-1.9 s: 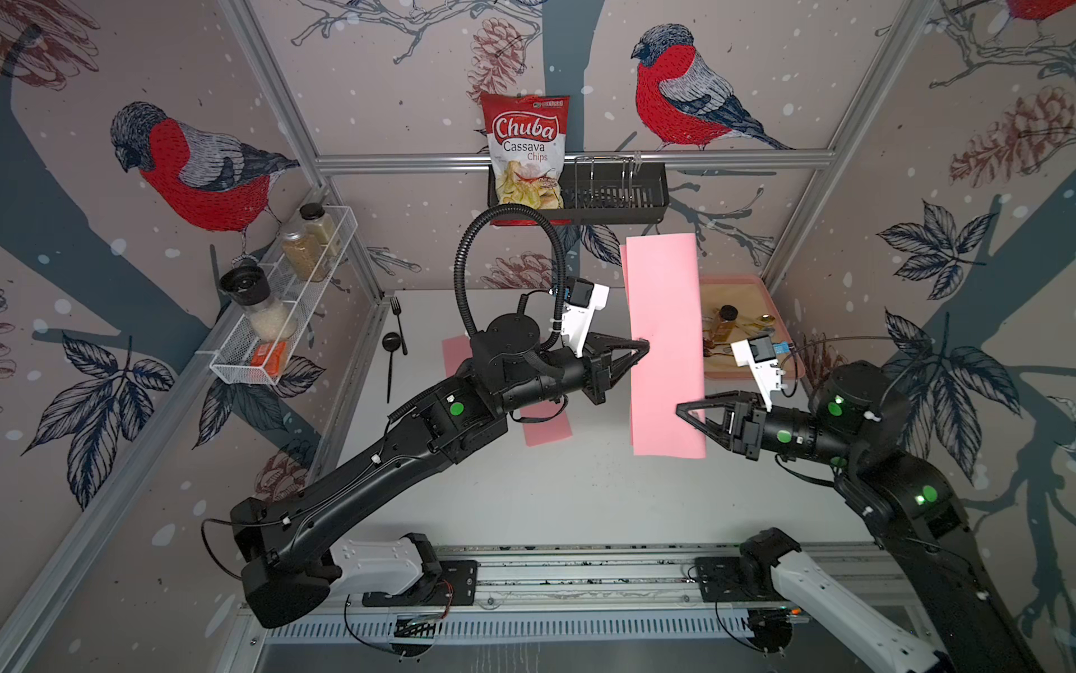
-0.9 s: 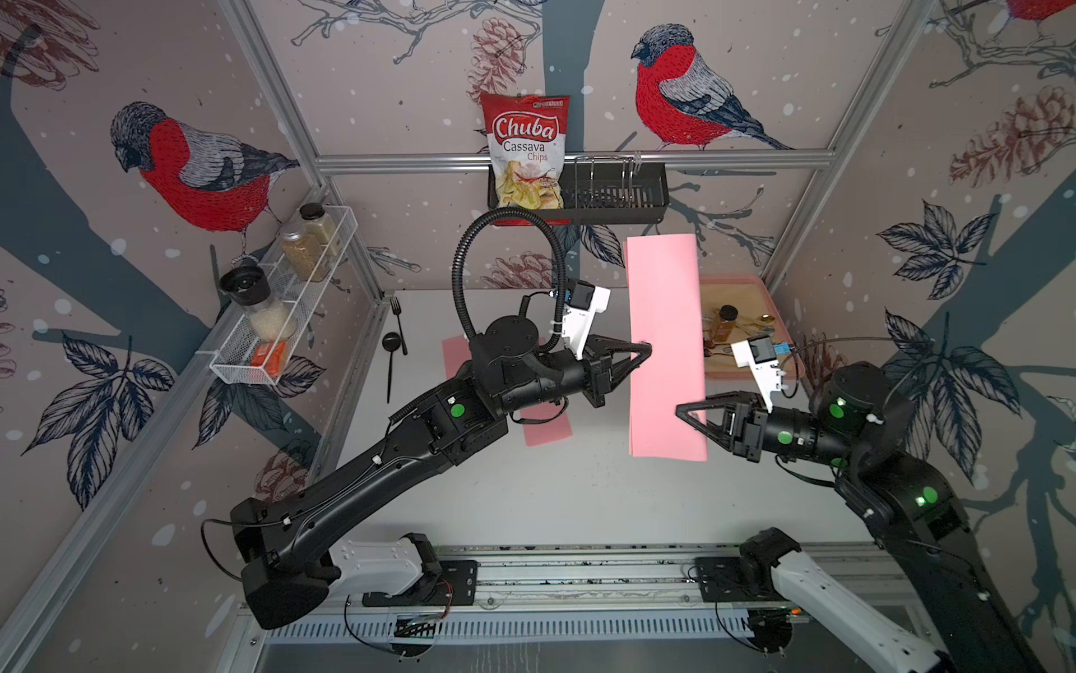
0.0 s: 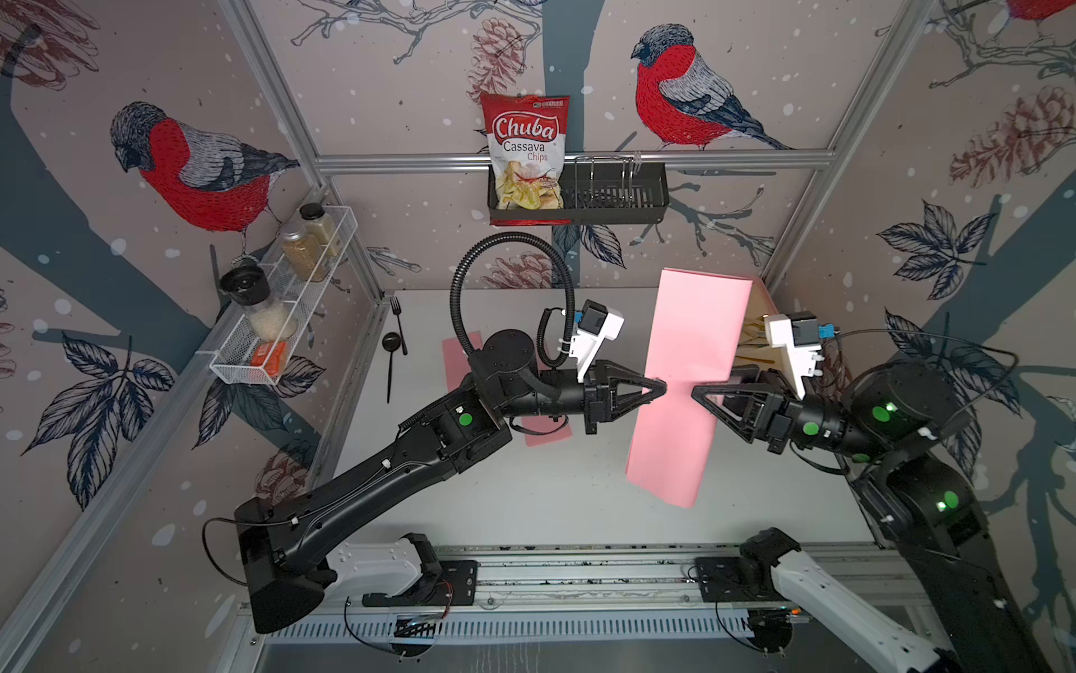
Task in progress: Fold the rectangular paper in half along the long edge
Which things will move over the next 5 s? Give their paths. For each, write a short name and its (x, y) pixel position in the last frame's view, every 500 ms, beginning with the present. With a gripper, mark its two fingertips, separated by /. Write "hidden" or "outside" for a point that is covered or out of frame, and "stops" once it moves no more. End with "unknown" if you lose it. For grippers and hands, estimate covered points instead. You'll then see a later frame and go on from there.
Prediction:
robot's right gripper: (692, 389)/(691, 376) (692, 374)/(692, 364) (695, 362)/(696, 351) (694, 350)/(695, 344) (695, 354)/(696, 343) (687, 382)/(684, 370) (681, 390)/(679, 382) stops

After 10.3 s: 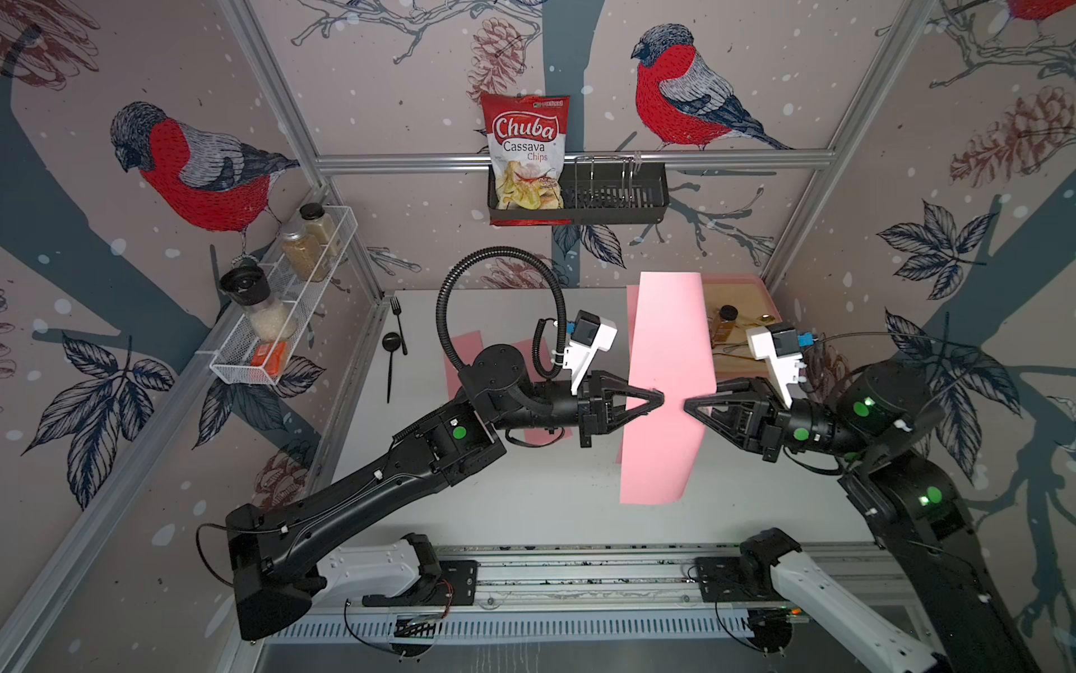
robot's right gripper: (685, 402)/(683, 395) (682, 396)/(682, 396) (676, 397)/(676, 397) (673, 402)/(673, 402) (684, 393)/(682, 384) (689, 377)/(689, 376) (693, 361)/(692, 358) (693, 350)/(693, 350) (698, 339)/(698, 338) (701, 329)/(701, 328) (706, 320)/(706, 320)

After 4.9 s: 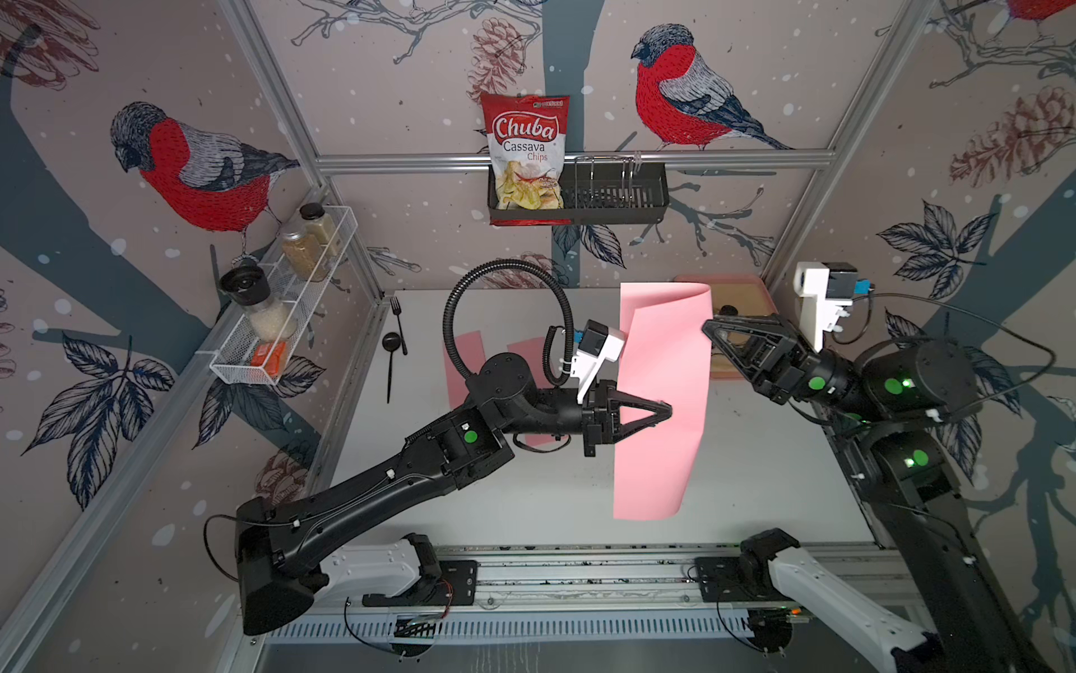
robot's left gripper: (669, 412)/(669, 413) (671, 414)/(671, 415) (671, 415)/(671, 415) (671, 416)/(671, 416) (670, 418)/(671, 419) (672, 412)/(672, 413) (679, 403)/(679, 403) (681, 401)/(681, 401) (682, 400)/(682, 401) stops
robot's right gripper: (705, 323)/(705, 320) (708, 313)/(707, 311) (713, 302)/(713, 301) (714, 296)/(714, 296) (719, 296)/(717, 292) (719, 349)/(712, 334) (710, 376)/(708, 371) (707, 386)/(707, 383) (710, 398)/(709, 395) (711, 412)/(710, 411) (712, 423)/(712, 423)

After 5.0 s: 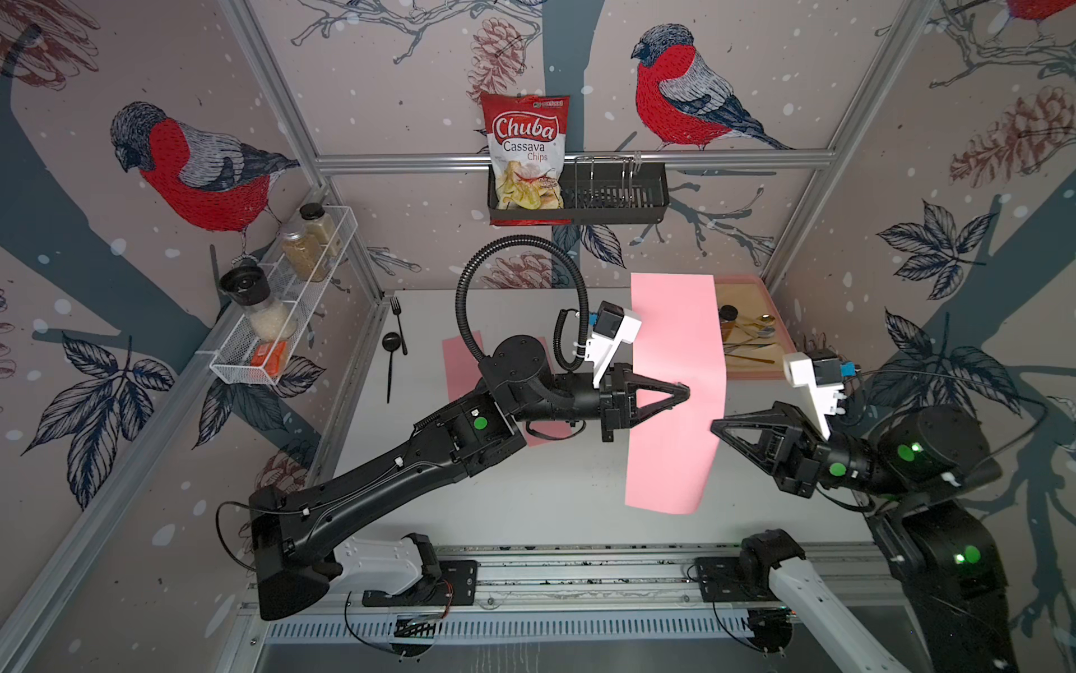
pink paper sheet: (678, 392) (679, 389) (683, 382) (683, 381) (684, 379) (683, 375) (681, 370) (676, 358) (674, 362) (617, 353) (607, 382)
robot's left gripper: (686, 393)/(686, 394) (688, 392)/(688, 392) (692, 386)/(692, 386) (692, 383)/(692, 383) (694, 378)/(695, 379) (693, 376)/(693, 376) (691, 368)/(691, 369) (686, 359)/(686, 360) (683, 357)/(683, 357) (626, 359)/(626, 359) (615, 377)/(616, 377)
robot's right gripper: (712, 423)/(712, 423) (713, 432)/(712, 431) (714, 442)/(714, 442) (716, 451)/(715, 449) (718, 457)/(717, 456) (718, 464)/(716, 460) (718, 467)/(717, 465) (717, 470)/(717, 470) (717, 469)/(717, 469) (706, 430)/(711, 416) (676, 382)/(695, 385)

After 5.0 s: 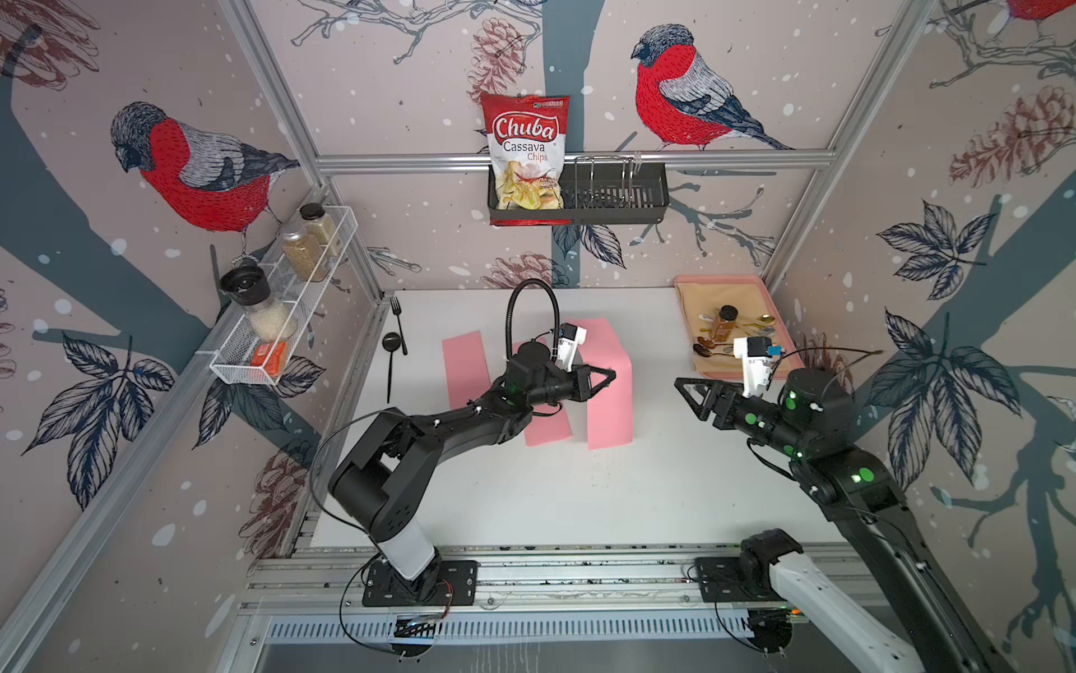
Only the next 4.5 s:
robot's left gripper: (614, 376)/(614, 376) (611, 378)/(616, 375) (595, 373)/(619, 367) (563, 373)/(596, 370) (500, 356)/(539, 351) (433, 389)/(478, 387) (418, 375)/(460, 369) (413, 387)/(455, 382) stops
robot's right gripper: (677, 382)/(695, 384) (676, 387)/(695, 389) (679, 386)/(698, 387) (679, 378)/(710, 380) (732, 350)/(776, 371) (720, 376)/(765, 386) (723, 380)/(765, 392) (724, 374)/(766, 386) stops

